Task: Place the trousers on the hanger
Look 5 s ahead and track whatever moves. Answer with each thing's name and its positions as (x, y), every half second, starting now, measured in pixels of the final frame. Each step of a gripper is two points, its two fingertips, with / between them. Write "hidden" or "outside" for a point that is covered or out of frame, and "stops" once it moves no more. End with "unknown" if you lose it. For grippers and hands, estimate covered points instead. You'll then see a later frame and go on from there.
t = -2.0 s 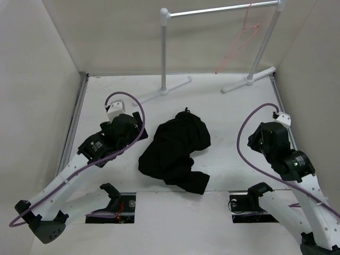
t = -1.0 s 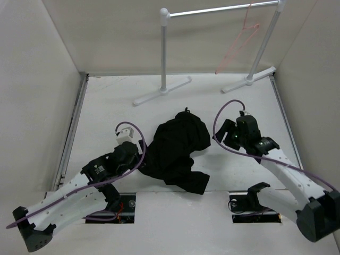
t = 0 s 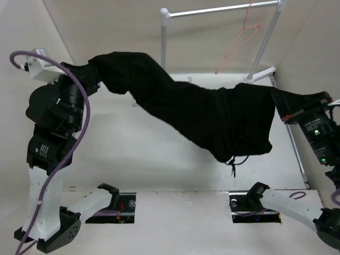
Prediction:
black trousers: (199, 110) (185, 141) (181, 150) (181, 150) (181, 150) (173, 152) (170, 154) (170, 154) (170, 153) (167, 145) (165, 137)
robot's left gripper: (94, 64)/(95, 63) (103, 151)/(116, 144) (104, 140)/(115, 131) (104, 128)/(111, 119) (102, 117)/(103, 115) (63, 152)/(65, 147) (116, 118)/(126, 110) (171, 107)/(184, 104) (196, 98)/(208, 98) (186, 105)/(187, 105) (96, 64)/(97, 63)
robot's right gripper: (268, 86)/(268, 86) (242, 136)/(242, 136) (229, 143)/(241, 149) (222, 149)/(236, 154) (229, 150)/(242, 157) (226, 141)/(231, 143) (228, 135)/(229, 136) (228, 157)/(235, 163) (234, 158)/(234, 158) (236, 157)/(236, 157) (248, 133)/(248, 133)

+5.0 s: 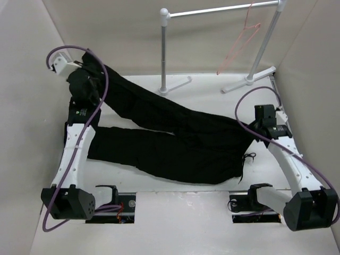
black trousers: (165, 136) (170, 134) (170, 134) (169, 135) (167, 136) (167, 137) (168, 140) (171, 145) (172, 147) (171, 145) (173, 130)
robot's left gripper: (92, 65)/(93, 64) (87, 86)/(94, 79) (86, 119)/(94, 107) (100, 149)/(102, 145) (96, 158)/(98, 150) (104, 131)/(110, 120) (97, 115)/(103, 106) (111, 96)/(120, 87) (120, 98)/(129, 92) (110, 102)/(111, 101) (91, 90)/(93, 87)
robot's right gripper: (249, 131)/(249, 131) (256, 108)/(263, 117) (234, 129)/(234, 129) (221, 153)/(229, 158) (217, 157)/(228, 164) (210, 167)/(212, 168) (219, 172)/(228, 180) (245, 128)/(247, 130) (259, 122)/(268, 132) (261, 116)/(261, 116) (259, 98)/(264, 104)

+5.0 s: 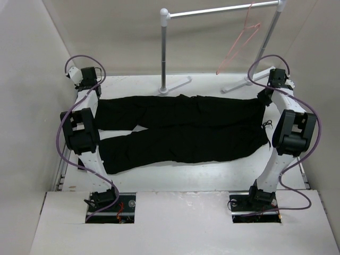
black trousers: (173, 130) (173, 130) (173, 130) (167, 144) stops
robot's left gripper: (90, 91)/(92, 89) (124, 107)/(133, 100) (131, 145)/(137, 138) (120, 162)/(125, 154) (108, 134)/(114, 122) (90, 135)/(92, 123) (83, 132)/(85, 121) (89, 89)/(97, 80) (94, 103)/(102, 97) (94, 102)/(102, 97) (97, 101)/(103, 96)
robot's right gripper: (261, 100)/(262, 102) (253, 106)/(254, 107) (217, 149)/(218, 149) (210, 177)/(210, 177) (221, 152)/(224, 154) (229, 139)/(236, 143) (229, 135)/(239, 143) (224, 136)/(224, 136) (225, 127)/(231, 132) (240, 119)/(248, 128) (253, 119)/(261, 129)

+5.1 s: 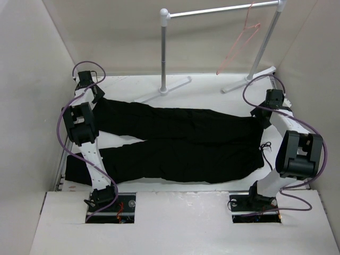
black trousers: (167, 145) (167, 142) (167, 138) stops
robot's left gripper: (99, 99)/(102, 96) (96, 101)/(97, 100) (89, 95)/(90, 94) (86, 89)/(95, 80) (89, 93)/(90, 92) (86, 153)/(88, 149) (89, 160)/(93, 152) (79, 165)/(83, 152) (76, 156)/(77, 154) (72, 160)/(76, 149) (80, 158)/(81, 156)
robot's right gripper: (254, 116)/(261, 124) (257, 110)/(257, 110) (255, 105)/(255, 105) (255, 98)/(260, 103) (231, 106)/(231, 106) (212, 142)/(214, 142) (205, 151)/(212, 152) (204, 153)/(213, 154) (205, 152)/(213, 153) (205, 151)/(214, 152) (205, 146)/(214, 147)

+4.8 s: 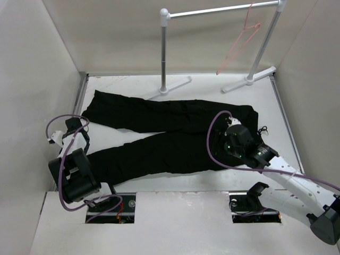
black trousers: (167, 137) (167, 137) (167, 138) (166, 139) (170, 133) (173, 126) stops
robot's left gripper: (78, 160)/(81, 154) (75, 153)/(75, 151) (62, 156)/(63, 154) (73, 152)/(74, 151) (77, 136)/(78, 135) (79, 131)/(87, 121) (77, 149)/(82, 139) (85, 163)/(85, 151) (84, 153)/(84, 150) (76, 140)/(76, 138) (78, 143)/(78, 141)
robot's right gripper: (205, 149)/(214, 150) (208, 145)/(217, 147) (212, 150)/(221, 153) (216, 133)/(226, 139) (235, 123)/(236, 124) (241, 99)/(249, 108) (224, 122)/(224, 122) (213, 143)/(221, 146) (213, 147)/(221, 150) (251, 140)/(258, 150) (249, 140)/(254, 148)

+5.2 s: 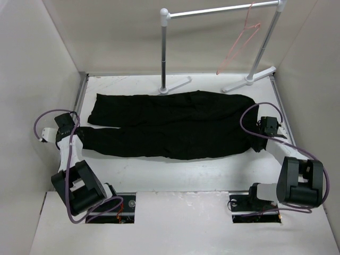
black trousers: (172, 125) (172, 126) (170, 122) (170, 115) (172, 111) (172, 111) (172, 111) (173, 109) (173, 110) (169, 126) (168, 142)
robot's left gripper: (78, 143)/(78, 141) (68, 149)/(68, 148) (61, 117)/(61, 115) (79, 95)/(80, 94) (79, 98)/(87, 88) (89, 132)/(94, 118) (98, 123)/(99, 111) (102, 113)/(102, 108) (99, 110)/(99, 109) (79, 128)/(79, 127) (75, 156)/(80, 140)
robot's right gripper: (250, 141)/(252, 146) (259, 148)/(259, 148) (261, 139)/(261, 139) (259, 103)/(259, 103) (253, 90)/(259, 100) (243, 100)/(243, 101) (235, 112)/(242, 120) (250, 118)/(256, 129) (253, 119)/(253, 119) (253, 137)/(253, 137) (254, 143)/(259, 156)

